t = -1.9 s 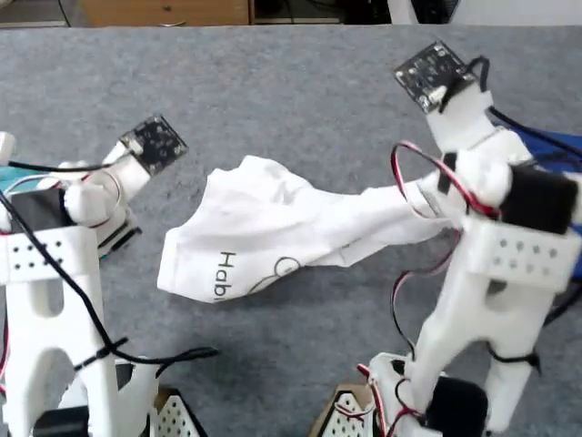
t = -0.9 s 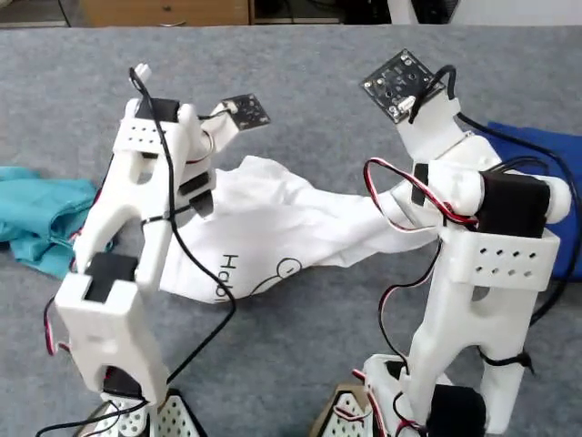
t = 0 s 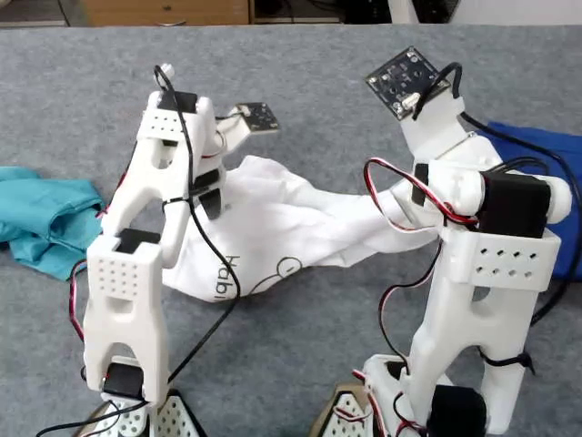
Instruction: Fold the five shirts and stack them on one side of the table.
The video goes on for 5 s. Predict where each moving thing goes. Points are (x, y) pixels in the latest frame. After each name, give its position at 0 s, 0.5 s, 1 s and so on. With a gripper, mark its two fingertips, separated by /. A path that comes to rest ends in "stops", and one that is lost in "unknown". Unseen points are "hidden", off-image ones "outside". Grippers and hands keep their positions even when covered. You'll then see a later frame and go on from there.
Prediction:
white printed T-shirt: (277, 229) (270, 225) (262, 222) (255, 218) (252, 225) (251, 226) (251, 226) (251, 226) (251, 226) (251, 225) (252, 205)
left gripper: (215, 219)/(200, 184) (200, 215)/(189, 188) (186, 210)/(178, 193) (171, 206)/(166, 198) (182, 248)/(171, 206) (183, 235)/(174, 206) (186, 218)/(179, 206) (189, 227)/(177, 202) (189, 240)/(170, 193) (189, 230)/(176, 197) (176, 181)/(171, 172)
right gripper: (411, 196)/(417, 188) (408, 183)/(415, 175) (405, 170)/(412, 162) (402, 157)/(409, 148) (389, 155)/(396, 147) (387, 155)/(395, 147) (387, 155)/(395, 147) (387, 155)/(395, 147) (387, 155)/(395, 147) (386, 156)/(394, 147) (386, 147)/(394, 139)

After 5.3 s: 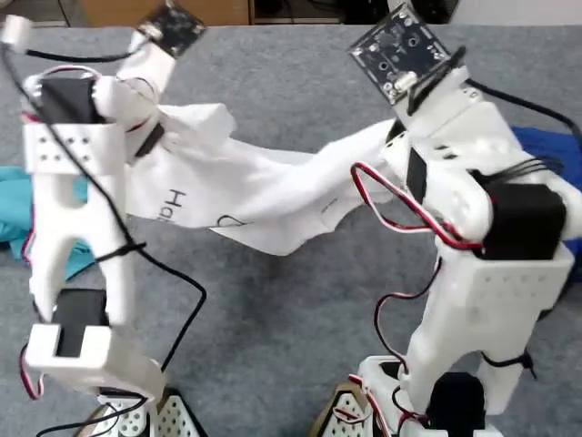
white printed T-shirt: (253, 178) (247, 182) (249, 216) stops
left gripper: (161, 137)/(156, 129) (117, 166)/(111, 157) (125, 225)/(100, 182) (181, 226)/(160, 186) (211, 225)/(192, 188) (211, 218)/(197, 189) (202, 196)/(195, 185) (217, 226)/(201, 185) (211, 195)/(205, 186) (212, 187)/(206, 178) (213, 179)/(207, 171)
right gripper: (389, 134)/(397, 124) (401, 127)/(409, 117) (381, 120)/(388, 111) (379, 124)/(386, 116) (376, 130)/(384, 121) stops

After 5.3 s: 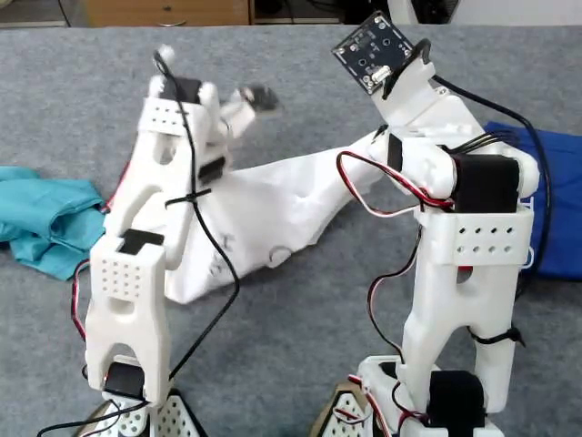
white printed T-shirt: (247, 214) (256, 164) (268, 131) (278, 107) (282, 114) (283, 117) (286, 127) (285, 127) (282, 141) (310, 143) (304, 164)
left gripper: (214, 175)/(208, 167) (164, 93)/(157, 86) (88, 48)/(79, 43) (28, 13)/(16, 9) (35, 28)/(23, 23) (59, 82)/(48, 75) (59, 87)/(48, 80) (76, 105)/(65, 97) (73, 113)/(62, 104) (41, 101)/(27, 93) (60, 125)/(48, 117)
right gripper: (376, 135)/(383, 127) (392, 93)/(401, 83) (442, 41)/(459, 37) (484, 0)/(507, 0) (490, 0)/(512, 0) (482, 0)/(505, 0) (497, 0)/(520, 0) (476, 0)/(498, 0) (487, 0)/(510, 0) (550, 55)/(562, 49) (527, 39)/(539, 33)

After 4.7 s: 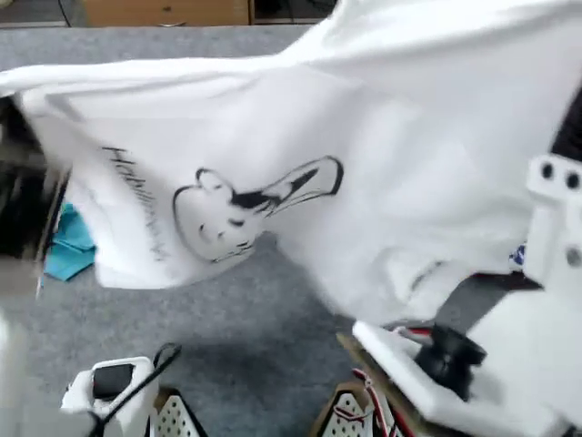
white printed T-shirt: (323, 150) (291, 173) (273, 182) (259, 164) (252, 159) (258, 182) (256, 201) (253, 207) stops
left gripper: (18, 100)/(5, 93) (87, 141)/(77, 133) (111, 138)/(101, 130) (93, 91)/(83, 87) (112, 71)/(101, 66) (137, 117)/(130, 110) (145, 169)/(138, 162) (148, 191)/(141, 184) (145, 213)/(135, 189) (145, 229)/(130, 188) (149, 227)/(136, 191)
right gripper: (577, 91)/(580, 82) (494, 5)/(511, 0) (384, 7)/(396, 2) (342, 5)/(353, 0) (326, 28)/(335, 21) (330, 68)/(337, 60) (349, 145)/(355, 137) (354, 196)/(359, 187) (353, 220)/(359, 209) (349, 220)/(357, 204) (344, 202)/(354, 184)

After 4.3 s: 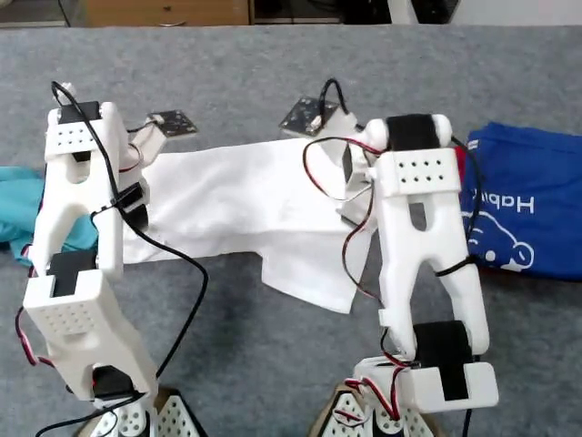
left gripper: (143, 229)/(128, 187) (147, 227)/(134, 190) (152, 225)/(139, 192) (148, 219)/(134, 185) (143, 212)/(127, 175) (194, 217)/(180, 179) (270, 260)/(260, 227) (307, 281)/(298, 254) (309, 261)/(301, 240) (304, 236)/(295, 215) (296, 207)/(284, 184)
right gripper: (351, 227)/(358, 212) (346, 209)/(355, 192) (341, 192)/(352, 172) (350, 188)/(361, 167) (361, 187)/(374, 166) (393, 178)/(409, 156) (428, 196)/(447, 170) (445, 213)/(465, 183) (443, 212)/(463, 182) stops

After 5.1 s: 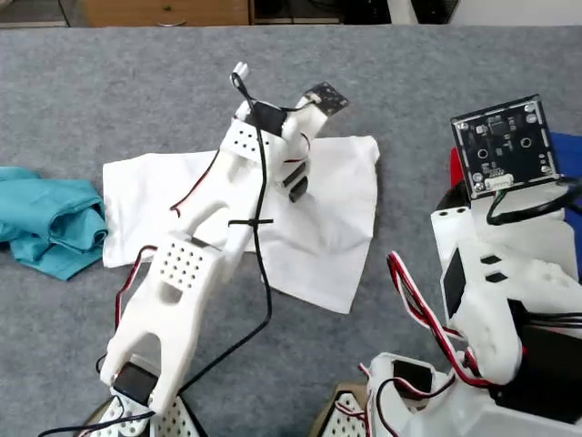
white printed T-shirt: (253, 209) (253, 209) (253, 209) (253, 209) (253, 209) (253, 209) (247, 205) (241, 198) stops
left gripper: (295, 201)/(282, 178) (286, 188)/(273, 164) (277, 176)/(264, 150) (302, 243)/(290, 209) (313, 307)/(307, 273) (316, 311)/(312, 281) (320, 282)/(317, 265) (313, 225)/(309, 217) (299, 195)/(294, 187) (287, 186)/(282, 178) (271, 182)/(265, 172)
right gripper: (439, 209)/(461, 184) (439, 209)/(461, 184) (439, 209)/(461, 184) (441, 210)/(463, 184) (449, 210)/(471, 186) (455, 211)/(477, 187) stops

